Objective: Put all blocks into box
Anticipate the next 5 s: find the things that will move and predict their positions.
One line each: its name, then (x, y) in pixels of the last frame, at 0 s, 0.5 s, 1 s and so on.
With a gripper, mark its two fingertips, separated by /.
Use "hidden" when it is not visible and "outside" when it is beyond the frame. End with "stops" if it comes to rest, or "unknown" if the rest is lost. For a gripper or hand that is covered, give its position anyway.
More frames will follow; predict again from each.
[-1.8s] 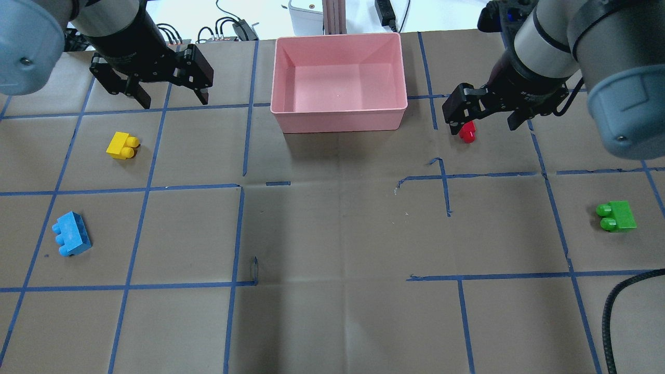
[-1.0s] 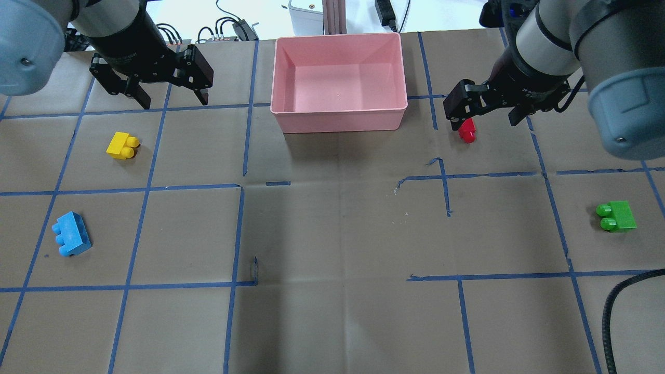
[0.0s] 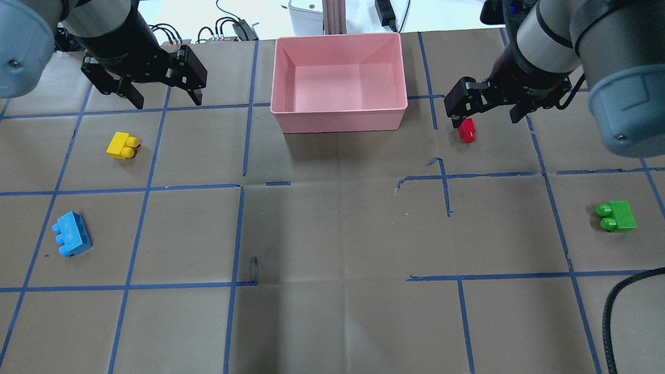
green block: (616, 216) (616, 216) (616, 216) (616, 216) (616, 216) (616, 216) (616, 216) (616, 216) (616, 216) (619, 219) (637, 207)
robot's left gripper: (145, 104)/(198, 100) (89, 100)/(143, 90) outside/(32, 108) outside/(0, 131) outside/(26, 168) (8, 218)/(49, 194) (31, 237)/(69, 215) (44, 235)/(80, 215) (53, 233)/(87, 213) (54, 239)/(88, 219) (54, 240)/(86, 222)
robot's right gripper: (456, 123)/(509, 119) (460, 126)/(513, 122) (511, 123)/(564, 115) (602, 138)/(648, 129) (623, 160)/(664, 155) (606, 191)/(646, 189) (595, 203)/(634, 202) (598, 209)/(636, 209) (598, 211)/(632, 211) (602, 214)/(627, 214) (616, 208)/(643, 206)

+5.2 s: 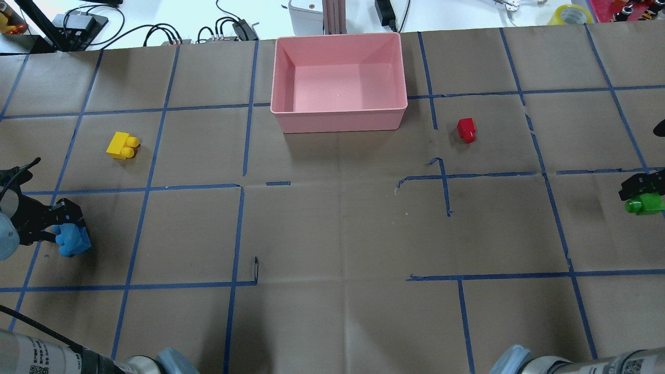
green block: (645, 202) (596, 138) (482, 92) (377, 70) (338, 61) (332, 88) stops
blue block: (71, 234) (69, 230) (60, 212) (31, 165) (28, 110) (99, 77) (158, 67) (200, 65) (244, 66) (288, 68) (310, 68)
robot's left gripper: (58, 238)/(84, 224) (60, 235)/(82, 223) (49, 212)/(72, 200) (20, 166)/(45, 155) (16, 108)/(45, 100) (90, 68)/(120, 66) (149, 61)/(177, 63) (197, 48)/(225, 50) (257, 40)/(283, 43) (289, 59)/(313, 61) (300, 62)/(323, 64)
robot's right gripper: (622, 194)/(649, 192) (589, 123)/(617, 121) (465, 84)/(491, 86) (361, 64)/(384, 67) (323, 50)/(348, 54) (332, 47)/(366, 51) (402, 57)/(437, 53) (446, 82)/(481, 77) (453, 110)/(487, 105) (450, 131)/(483, 126) (454, 133)/(477, 129)

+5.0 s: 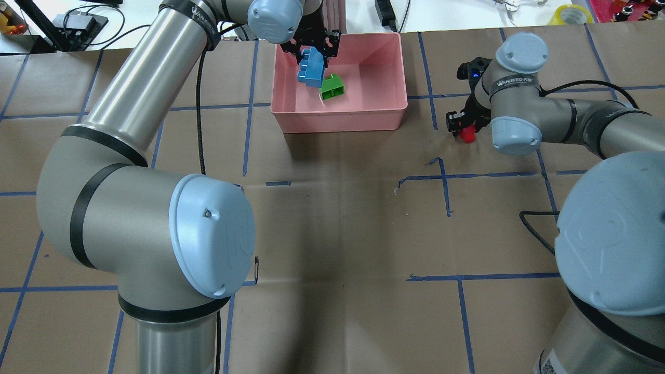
blue block: (311, 68) (298, 100) stops
red block: (467, 130) (469, 124) (476, 89) (435, 69) (381, 70) (364, 73) (364, 84) (364, 94) stops
robot's left gripper: (300, 61)/(323, 63) (288, 41)/(326, 44) (251, 28)/(294, 31) (151, 49)/(196, 45) (70, 75)/(113, 72) (37, 103)/(75, 105) (66, 120)/(100, 124) (95, 125)/(126, 130) (107, 136)/(136, 142) (111, 142)/(139, 147) (115, 144)/(137, 148)
robot's right gripper: (454, 133)/(476, 129) (461, 125)/(473, 123) (465, 90)/(479, 88) (425, 68)/(439, 69) (365, 70)/(378, 72) (351, 69)/(372, 72) (346, 64)/(381, 68) (359, 62)/(398, 62) (392, 77)/(441, 72) (422, 148)/(477, 143) (433, 162)/(487, 157)

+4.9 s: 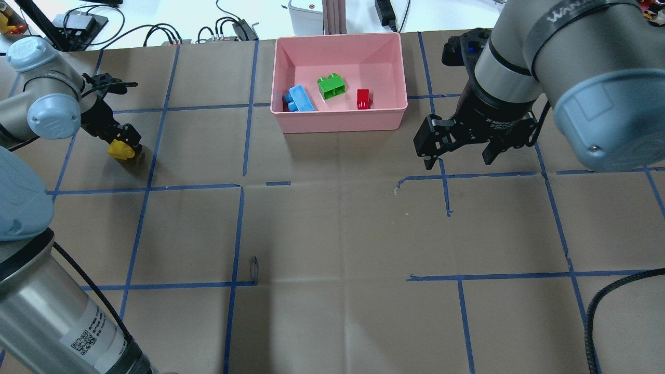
yellow block: (124, 148) (116, 138) (100, 115) (127, 81) (176, 42) (275, 40) (301, 59) (313, 68) stops
robot's left gripper: (115, 144)/(139, 149) (113, 140)/(132, 144) (98, 119)/(118, 124) (86, 70)/(108, 75) (166, 40)/(190, 39) (263, 38)/(287, 33) (290, 59)/(313, 55) (275, 49)/(311, 46) (234, 24)/(277, 21) (183, 44)/(233, 40) (173, 101)/(225, 101)
robot's right gripper: (430, 164)/(483, 160) (440, 155)/(496, 150) stops

